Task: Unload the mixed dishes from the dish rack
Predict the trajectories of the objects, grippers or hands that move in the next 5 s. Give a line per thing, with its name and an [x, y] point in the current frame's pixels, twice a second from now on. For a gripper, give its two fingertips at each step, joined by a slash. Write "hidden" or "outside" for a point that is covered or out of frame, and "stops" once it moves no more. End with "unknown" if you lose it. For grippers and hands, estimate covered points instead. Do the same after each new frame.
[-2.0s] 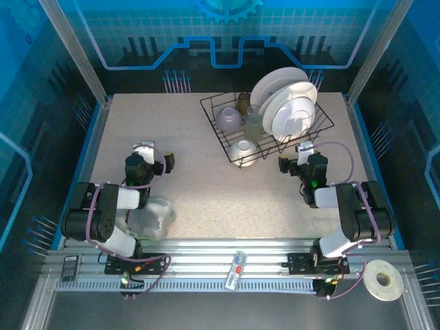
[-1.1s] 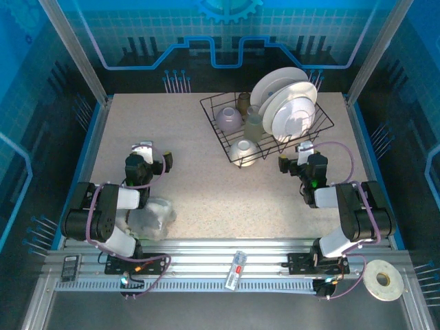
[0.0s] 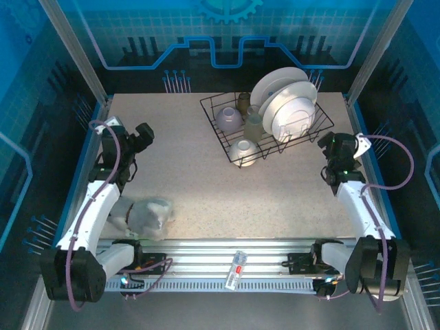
black wire dish rack: [267, 124] [267, 124] [267, 124] [267, 124] [268, 130] [270, 143] [278, 150] [283, 151] stops
green striped plate: [293, 118] [293, 118] [293, 118] [293, 118] [296, 120] [299, 129] [306, 134] [309, 134] stops
pink, blue and red patch plate: [279, 94] [279, 94] [279, 94] [279, 94] [277, 98] [275, 109] [279, 117] [282, 118] stops
multicoloured speckled plate: [289, 109] [289, 109] [289, 109] [289, 109] [291, 112] [292, 121] [298, 126] stops
small white plate: [298, 126] [298, 126] [298, 126] [298, 126] [300, 127] [304, 135] [312, 139] [316, 138] stops
lavender bowl: [229, 120] [229, 120] [229, 120] [229, 120] [229, 129] [233, 151] [244, 166] [249, 170] stops
white bowl: [243, 152] [243, 152] [243, 152] [243, 152] [250, 161] [265, 180] [282, 191] [291, 193] stops
green tumbler: [253, 128] [253, 128] [253, 128] [253, 128] [257, 135] [266, 152] [279, 163] [284, 164] stops
amber glass: [243, 103] [243, 103] [243, 103] [243, 103] [242, 111] [242, 129] [249, 141] [252, 145] stops
clear glass: [253, 115] [253, 115] [253, 115] [253, 115] [254, 123] [258, 139] [267, 150] [271, 152] stops
robot's left gripper: [123, 142]/[144, 128] [146, 148]/[168, 139] [157, 153]/[179, 147] [159, 149]/[181, 145] [162, 146]/[184, 142] [173, 146]/[195, 143] [194, 145]/[215, 145] [202, 150]/[223, 151] [206, 143]/[227, 144] [206, 137]/[226, 138] [204, 135]/[225, 136]
robot's right gripper: [331, 138]/[348, 158] [295, 135]/[310, 154] [278, 140]/[287, 152] [278, 146]/[281, 150] [286, 152]/[287, 152] [302, 163]/[302, 163] [319, 168]/[319, 168] [325, 162]/[328, 165] [314, 124]/[333, 131] [305, 119]/[320, 123] [304, 120]/[317, 124]

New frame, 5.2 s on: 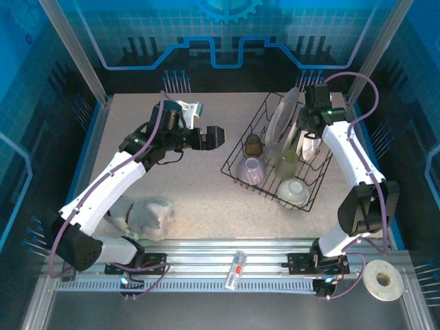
green striped plate: [309, 133] [308, 132] [310, 131] [311, 129] [318, 120] [328, 110] [332, 101] [314, 89] [295, 77] [283, 78] [271, 78]
robot's left gripper: [203, 134]/[224, 135] [203, 134]/[224, 135] [204, 133]/[224, 135] [205, 132]/[225, 134] [205, 132]/[225, 133] [207, 133]/[226, 134] [215, 132]/[233, 130] [227, 121]/[243, 116] [234, 106]/[243, 96] [226, 100]/[232, 89] [224, 96]/[227, 87]
robot's right gripper: [304, 121]/[316, 124] [305, 121]/[309, 122] [313, 122]/[314, 123] [316, 120]/[317, 121] [325, 110]/[326, 110] [334, 109]/[335, 109] [347, 104]/[348, 105] [346, 95]/[347, 95] [320, 88]/[321, 88] [299, 91]/[300, 91] [291, 87]/[292, 88]

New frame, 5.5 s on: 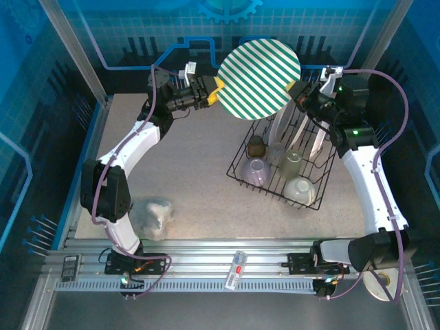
green striped plate: [258, 79] [255, 81] [251, 83] [228, 91] [201, 102] [183, 107] [178, 113] [177, 115] stops
robot's left gripper: [222, 90]/[223, 84] [222, 88]/[222, 87] [218, 89]/[218, 88] [200, 93]/[200, 93] [177, 113]/[177, 112] [161, 126]/[161, 126] [160, 120]/[160, 120] [159, 125]/[159, 120] [152, 132]/[151, 114] [143, 135]/[147, 115] [179, 131]/[198, 124]
robot's right gripper: [287, 87]/[288, 88] [286, 89]/[286, 89] [284, 84]/[288, 93] [289, 88]/[302, 103] [296, 118]/[310, 134] [297, 133]/[315, 151] [291, 129]/[313, 145] [288, 115]/[313, 130] [276, 107]/[303, 118] [274, 104]/[297, 114] [278, 106]/[295, 113]

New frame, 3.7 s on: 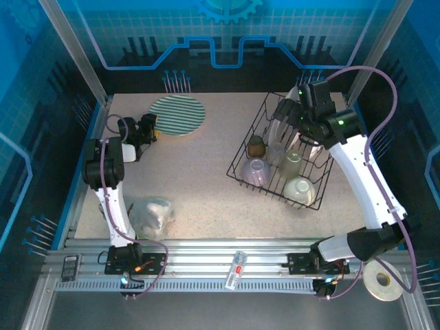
pink, blue and red patch plate: [283, 118] [283, 117] [283, 117] [282, 117] [284, 114] [289, 109] [293, 104] [300, 91] [309, 93] [298, 96] [287, 99]
robot's left gripper: [157, 128]/[156, 117] [148, 136]/[147, 117] [151, 130]/[162, 112] [191, 140]/[211, 138] [195, 142]/[217, 143] [196, 138]/[217, 139] [196, 137]/[217, 139] [205, 132]/[226, 132] [217, 111]/[229, 102] [223, 106]/[229, 93] [230, 105]/[233, 93]
robot's right gripper: [283, 112]/[309, 126] [275, 103]/[302, 115] [273, 102]/[294, 111] [278, 106]/[292, 112] [283, 110]/[288, 112] [288, 110]/[289, 111] [300, 98]/[301, 98] [308, 92]/[309, 92] [327, 106]/[328, 107] [327, 114]/[327, 114] [317, 113]/[317, 113]

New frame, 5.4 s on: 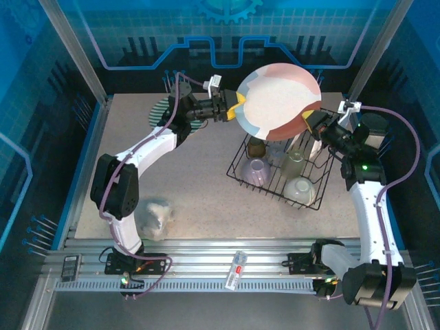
pink, blue and red patch plate: [278, 102] [276, 98] [261, 76] [215, 89] [178, 100] [173, 109] [173, 113] [175, 117] stops
robot's left gripper: [243, 107]/[244, 100] [243, 100]/[243, 100] [229, 85]/[229, 84] [174, 95]/[174, 94] [161, 113]/[161, 113] [156, 118]/[157, 117] [157, 123]/[158, 117] [158, 132]/[162, 116] [160, 132]/[171, 116] [155, 139]/[168, 123] [162, 124]/[179, 109]
robot's right gripper: [304, 114]/[304, 115] [302, 111]/[303, 112] [297, 96]/[300, 111] [285, 105]/[295, 117] [287, 113]/[301, 126] [283, 118]/[298, 131] [282, 117]/[298, 131] [283, 119]/[298, 132] [283, 121]/[299, 134] [283, 122]/[299, 135] [288, 130]/[308, 147]

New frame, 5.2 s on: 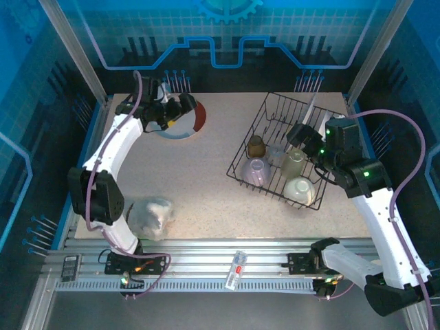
multicoloured speckled plate: [302, 124] [302, 124] [302, 124] [302, 124] [302, 124] [302, 123] [301, 120] [299, 112] [298, 105] [288, 97] [272, 98]
robot's left gripper: [177, 119]/[194, 106] [214, 136]/[237, 137] [212, 159]/[233, 167] [208, 163]/[226, 172] [204, 152]/[224, 158] [202, 149]/[223, 153] [201, 146]/[221, 148] [203, 150]/[222, 152] [204, 156]/[221, 158] [212, 149]/[228, 147] [201, 131]/[214, 121]
robot's right gripper: [293, 133]/[314, 150] [303, 143]/[328, 160] [297, 119]/[321, 132] [293, 117]/[312, 125] [296, 118]/[310, 124] [301, 120]/[303, 121] [303, 120]/[304, 121] [314, 108]/[315, 108] [312, 110]/[313, 110] [304, 106]/[305, 107] [294, 110]/[295, 110]

